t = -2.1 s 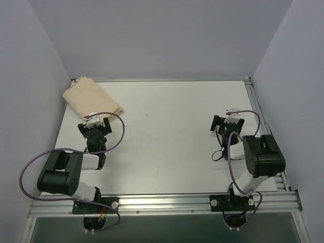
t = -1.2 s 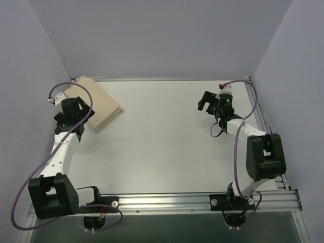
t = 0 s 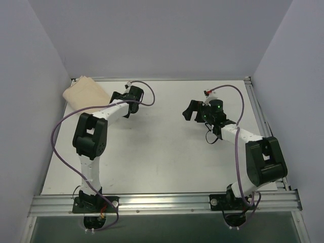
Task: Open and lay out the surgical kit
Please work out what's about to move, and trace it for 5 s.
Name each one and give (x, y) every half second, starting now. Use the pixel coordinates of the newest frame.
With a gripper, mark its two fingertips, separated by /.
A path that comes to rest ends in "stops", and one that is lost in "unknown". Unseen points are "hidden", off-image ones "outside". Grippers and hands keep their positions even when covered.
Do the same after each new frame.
beige cloth wrap: (93, 103) (93, 103) (94, 103) (114, 106) (135, 110) (145, 113) (148, 114) (148, 114) (148, 114) (146, 116) (137, 126)
left gripper: (114, 94)/(127, 116) (116, 100)/(125, 115) (119, 105)/(123, 112) (139, 112)/(142, 115) (161, 118)/(164, 120) (172, 122)/(174, 125) (145, 108)/(162, 128) (111, 107)/(141, 127) (93, 116)/(129, 131) (82, 119)/(117, 122) (66, 125)/(97, 110)
right gripper: (186, 118)/(198, 121) (186, 119)/(199, 122) (187, 119)/(200, 122) (190, 119)/(202, 122) (197, 118)/(209, 122) (209, 117)/(220, 122) (195, 113)/(208, 117) (175, 111)/(189, 114) (167, 115)/(177, 117) (151, 122)/(153, 124) (127, 152)/(133, 150)

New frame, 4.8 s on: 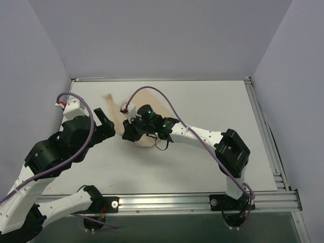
beige cloth wrap: (141, 118) (133, 136) (133, 136) (133, 136) (133, 136) (133, 136) (138, 130) (140, 128) stops
left gripper: (67, 124)/(97, 109) (64, 126)/(97, 110) (82, 123)/(115, 112) (84, 121)/(118, 111) (88, 120)/(121, 110) (92, 118)/(125, 109) (95, 116)/(128, 108) (100, 103)/(123, 94) (98, 103)/(118, 99) (105, 116)/(122, 113) (108, 116)/(123, 114)
right gripper: (123, 137)/(126, 139) (132, 169)/(141, 162) (156, 141)/(164, 141) (156, 140)/(165, 141) (158, 131)/(164, 132) (161, 119)/(163, 121) (180, 106)/(182, 108) (184, 95)/(193, 103) (181, 102)/(194, 108) (178, 110)/(193, 118) (178, 115)/(194, 122)

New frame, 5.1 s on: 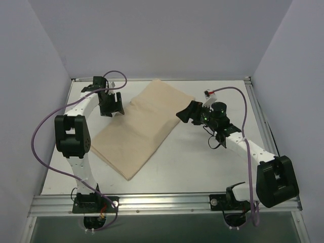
beige cloth wrap: (141, 128) (141, 128) (142, 128) (143, 127) (149, 129) (161, 128) (163, 129) stops
left gripper: (108, 116)/(123, 113) (113, 117)/(122, 116) (120, 117)/(122, 117) (126, 112)/(128, 112) (166, 126)/(169, 125) (192, 163)/(195, 162) (171, 152)/(182, 146) (149, 140)/(158, 136) (154, 144)/(162, 141) (170, 146)/(177, 141) (170, 149)/(174, 147)
right gripper: (178, 116)/(194, 123) (178, 116)/(194, 124) (179, 116)/(195, 124) (182, 117)/(198, 125) (198, 115)/(209, 122) (214, 116)/(224, 124) (209, 117)/(219, 123) (223, 131)/(225, 134) (224, 133)/(226, 135) (225, 131)/(226, 133) (225, 126)/(227, 128)

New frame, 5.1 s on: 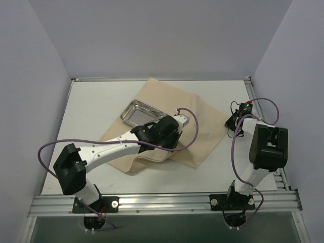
beige cloth wrap: (164, 127) (168, 140) (169, 142) (169, 142) (167, 141) (166, 139) (164, 137) (162, 136) (161, 137) stops
steel tray with instruments: (145, 117) (146, 118) (146, 118) (146, 118) (145, 118) (143, 116) (142, 114) (140, 114) stops
left gripper: (170, 150)/(173, 149) (171, 183)/(178, 181) (144, 148)/(150, 144) (131, 139)/(134, 137) (125, 137)/(128, 136) (119, 135)/(121, 133) (115, 132)/(117, 130) (112, 129)/(114, 128) (110, 130)/(112, 128) (116, 130)/(119, 129) (137, 131)/(140, 130)
right gripper: (225, 124)/(227, 126) (236, 123)/(237, 125) (225, 122)/(227, 124) (200, 110)/(202, 112) (193, 106)/(195, 108) (190, 104)/(192, 105) (188, 102)/(190, 103) (186, 101)/(188, 103) (185, 103)/(187, 104) (186, 108)/(188, 110) (186, 118)/(188, 120)

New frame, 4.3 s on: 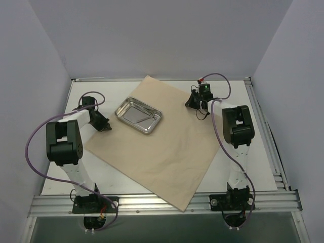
left gripper: (109, 130)/(111, 129) (130, 131)/(133, 129) (151, 131)/(154, 130) (168, 132)/(171, 131) (167, 134)/(170, 133) (167, 136)/(169, 135) (167, 136)/(169, 135) (163, 137)/(166, 136) (161, 139)/(164, 138) (161, 140)/(164, 139) (159, 143)/(162, 142)
right gripper: (185, 105)/(187, 106) (186, 115)/(188, 116) (187, 125)/(189, 126) (187, 132)/(189, 134) (186, 129)/(188, 130) (185, 126)/(187, 128) (190, 138)/(192, 140) (175, 141)/(177, 143) (167, 150)/(169, 151) (173, 169)/(175, 171) (171, 175)/(173, 176)

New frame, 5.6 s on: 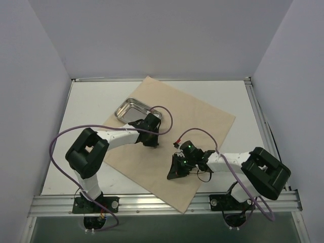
left gripper: (155, 147)/(158, 146) (150, 147)/(153, 146) (127, 137)/(129, 135) (126, 140)/(128, 138) (115, 143)/(117, 142) (106, 142)/(108, 140) (119, 140)/(122, 138) (122, 140)/(125, 138) (139, 142)/(141, 140) (140, 146)/(142, 145) (140, 136)/(142, 134)
right gripper: (167, 178)/(169, 179) (179, 181)/(181, 182) (155, 141)/(157, 142) (154, 138)/(156, 140) (169, 135)/(171, 136) (186, 129)/(188, 131) (189, 136)/(191, 138) (192, 148)/(194, 150) (183, 142)/(185, 143) (180, 151)/(182, 152) (175, 136)/(177, 138)

